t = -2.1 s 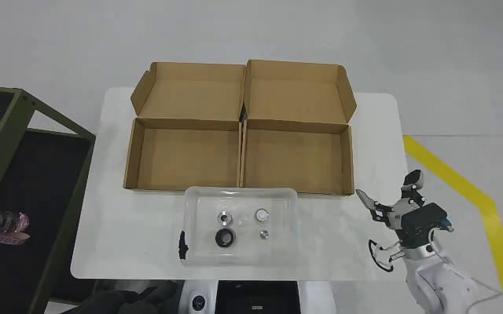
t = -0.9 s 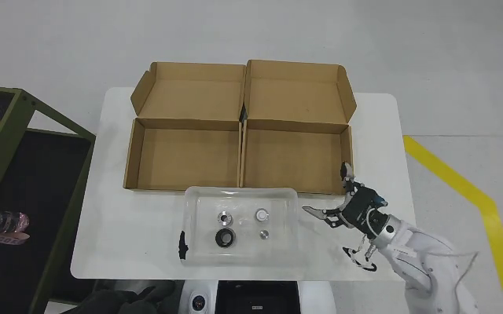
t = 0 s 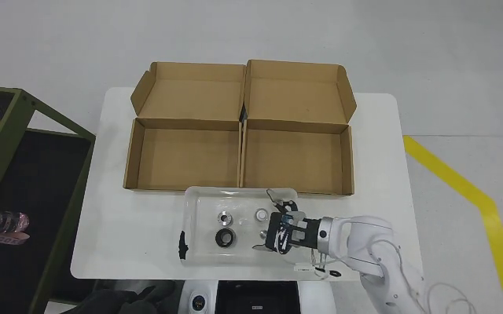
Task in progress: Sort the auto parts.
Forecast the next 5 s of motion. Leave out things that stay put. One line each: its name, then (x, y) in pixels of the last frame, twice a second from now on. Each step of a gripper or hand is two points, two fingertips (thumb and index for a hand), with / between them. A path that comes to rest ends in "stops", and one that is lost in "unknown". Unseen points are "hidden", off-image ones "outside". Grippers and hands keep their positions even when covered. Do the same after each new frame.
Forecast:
small white bottle: (262, 215) (262, 215) hidden hidden (249, 204) (254, 189) (260, 170) (266, 151) (266, 146) stops
robot's right gripper: (254, 251)/(266, 193) (252, 252)/(262, 197) (252, 237)/(261, 199) (251, 222)/(254, 208) (243, 216)/(247, 199) (242, 191)/(248, 174) (255, 164)/(265, 147) (259, 154)/(268, 140) (258, 146)/(266, 134) stops

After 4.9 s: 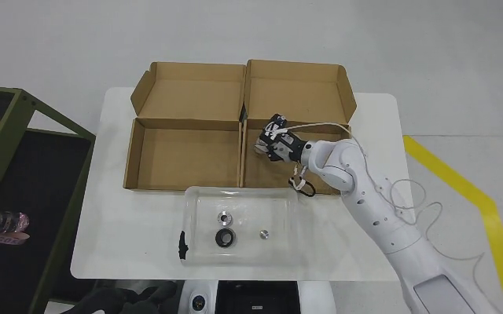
small silver-capped vial: (264, 235) (264, 235) (264, 235) (264, 235) hidden hidden hidden (264, 235) (259, 227) (252, 217) (247, 206)
robot's right gripper: (256, 145)/(263, 135) (249, 154)/(272, 116) (247, 176)/(270, 126) (246, 220)/(260, 163) (253, 251)/(259, 193) (257, 258)/(261, 202) (263, 255)/(266, 203) (261, 247)/(262, 215) (259, 238)/(259, 233) (248, 227)/(248, 221) (243, 209)/(244, 203)

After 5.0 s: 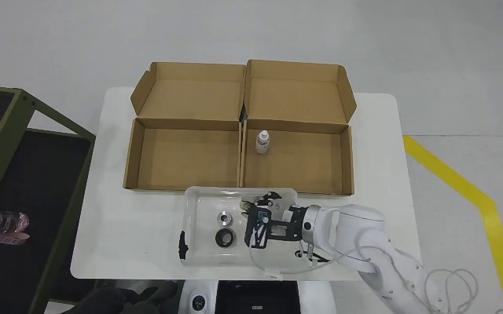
small silver-capped vial: (247, 206) (252, 191) (260, 176) (269, 167) hidden hidden hidden hidden hidden (281, 150) (281, 150)
robot's right gripper: (243, 209)/(244, 203) (247, 194)/(249, 187) (255, 177)/(257, 171) (262, 168)/(265, 163) (270, 160)/(272, 155) (274, 155)/(276, 151) (276, 153)/(278, 149) (270, 159)/(279, 139) (273, 158)/(284, 136) (249, 190)/(258, 162) (231, 219)/(235, 190)

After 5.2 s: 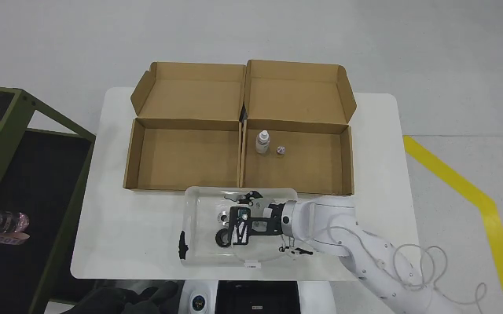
silver metal bushing: (225, 219) (225, 219) (225, 219) (225, 219) hidden hidden hidden (218, 217) (217, 203) (219, 185) (221, 168)
robot's right gripper: (227, 225)/(229, 195) (224, 228)/(226, 201) (229, 226)/(231, 201) (227, 228)/(228, 204) (224, 230)/(224, 206) (222, 230)/(222, 206) (220, 225)/(220, 211) (213, 225)/(213, 210) (210, 211)/(212, 194) (214, 186)/(218, 169) (214, 170)/(220, 154)

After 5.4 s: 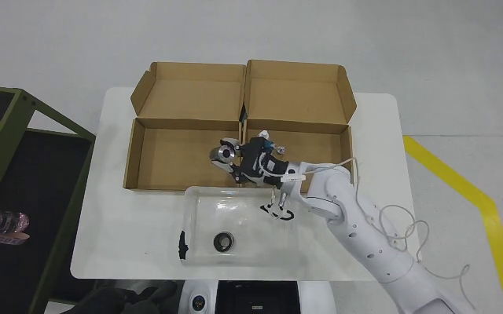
hand on the left: outside outside (37, 309)/(58, 305) (37, 308)/(60, 302) (38, 307)/(64, 297) (36, 307)/(63, 295) (25, 312)/(46, 305) outside outside outside outside
robot's right gripper: (213, 160)/(220, 145) (211, 156)/(217, 142) (209, 155)/(214, 142) (208, 154)/(213, 141) (213, 152)/(217, 141) (214, 154)/(220, 134) (198, 152)/(203, 129) (192, 190)/(195, 163) (200, 228)/(201, 198) (210, 255)/(208, 226) (220, 255)/(219, 226)

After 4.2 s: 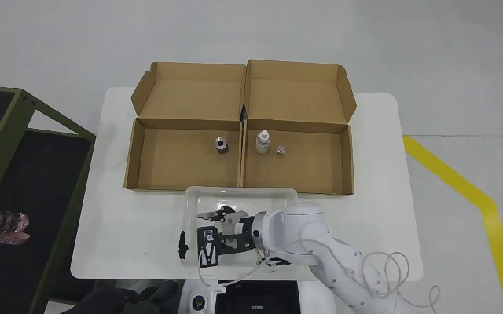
black bearing ring: (223, 242) (223, 242) (223, 242) (223, 242) (223, 242) (219, 239) (211, 225) (205, 209) (206, 184) (209, 166) (210, 159)
robot's right gripper: (204, 243)/(203, 213) (214, 257)/(213, 227) (222, 254)/(220, 225) (222, 256)/(220, 224) (221, 258)/(218, 223) (213, 251)/(212, 229) (205, 243)/(204, 220) (199, 222)/(200, 198) (200, 196)/(204, 172) (201, 179)/(207, 157) (203, 170)/(209, 150)

